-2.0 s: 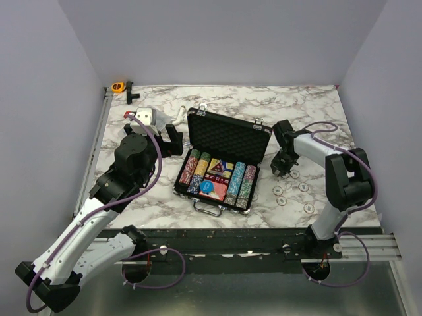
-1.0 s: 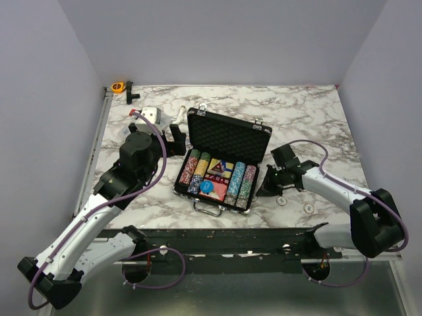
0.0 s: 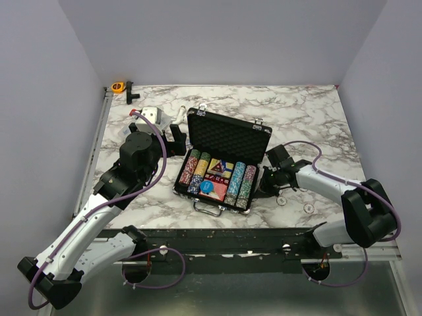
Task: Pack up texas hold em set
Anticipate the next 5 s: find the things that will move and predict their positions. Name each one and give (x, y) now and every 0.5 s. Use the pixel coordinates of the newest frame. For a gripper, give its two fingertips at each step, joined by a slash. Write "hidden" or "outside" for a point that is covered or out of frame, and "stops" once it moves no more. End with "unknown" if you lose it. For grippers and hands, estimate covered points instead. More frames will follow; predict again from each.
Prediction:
white poker chip: (254, 196) (254, 196) (254, 196) (254, 196) (254, 196) (254, 196) (254, 196) (254, 197) (266, 200) stops
robot's right gripper: (254, 196)/(254, 196) (255, 197)/(257, 198) (256, 194)/(258, 195) (256, 192)/(257, 193) (264, 194)/(265, 194) (259, 197)/(265, 199) (257, 196)/(262, 197) (261, 196)/(263, 196) (274, 197)/(278, 199) (262, 193)/(277, 198) (259, 198)/(274, 202)

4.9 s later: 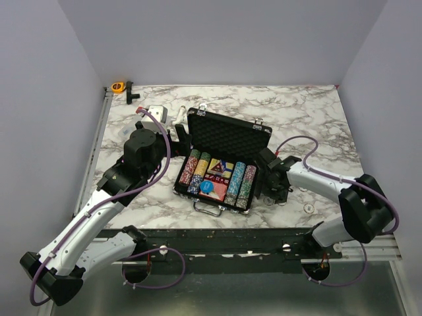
white poker chip: (269, 201) (269, 201) (269, 201) (269, 203) (269, 203) (269, 203) (269, 203) (269, 202) (271, 198) (275, 191) (277, 186)
robot's right gripper: (259, 197)/(275, 202) (260, 198)/(274, 202) (261, 196)/(276, 200) (259, 198)/(274, 202) (261, 203)/(276, 207) (261, 203)/(274, 206) (261, 203)/(275, 206) (262, 202)/(275, 205) (264, 202)/(273, 204) (268, 186)/(276, 188) (274, 184)/(282, 186)

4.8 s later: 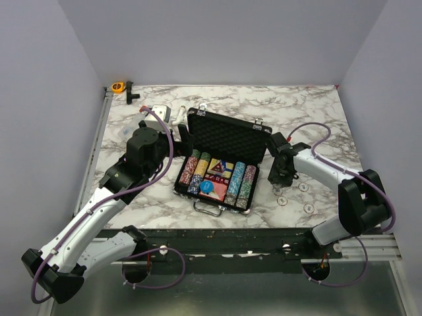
white poker chip: (282, 201) (282, 201) (282, 201) (282, 201) (282, 201) (282, 201) (279, 203) (276, 204) (273, 206) (273, 201) (274, 192)
robot's right gripper: (274, 183)/(282, 185) (275, 188)/(283, 191) (271, 188)/(288, 194) (272, 198)/(289, 205) (271, 197)/(288, 205) (270, 189)/(286, 195) (260, 194)/(277, 201) (265, 203)/(280, 209) (267, 205)/(279, 209) (268, 204)/(276, 208) (271, 187)/(279, 191)

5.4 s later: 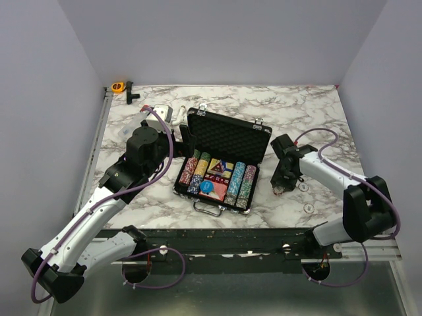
robot's right gripper: (276, 187)/(284, 190) (275, 186)/(283, 189) (273, 182)/(290, 190) (309, 188)/(321, 207) (306, 199)/(316, 216) (303, 201)/(310, 213) (302, 203)/(307, 211) stops

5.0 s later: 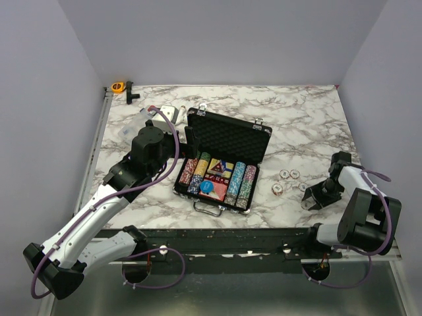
white poker chip: (306, 205) (300, 193) (289, 185) (277, 185) stops
robot's right gripper: (304, 201)/(309, 208) (297, 191)/(302, 197) (291, 174)/(296, 179) (274, 180)/(281, 185) (274, 182)/(281, 187) (273, 183)/(281, 189) (274, 179)/(287, 188) (272, 181)/(288, 195) (273, 181)/(286, 198) (274, 181)/(285, 196) (276, 185)/(284, 196)

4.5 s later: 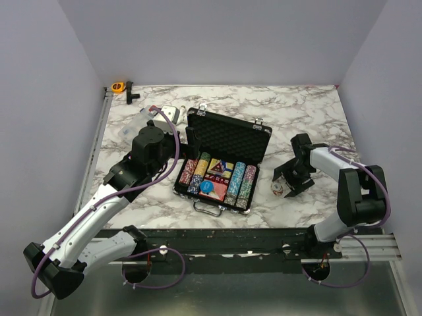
white poker chip: hidden hidden hidden (303, 187) (303, 187) (303, 187) (303, 187) (303, 187) (299, 186) (293, 183) (286, 181)
robot's right gripper: (275, 181)/(285, 196) (276, 185)/(284, 196) (275, 181)/(285, 195) (298, 171)/(310, 187) (299, 182)/(309, 192) (299, 184)/(308, 193) (300, 185)/(308, 192) (300, 185)/(308, 192) (300, 185)/(307, 191) (295, 181)/(301, 186) (286, 179)/(293, 184)

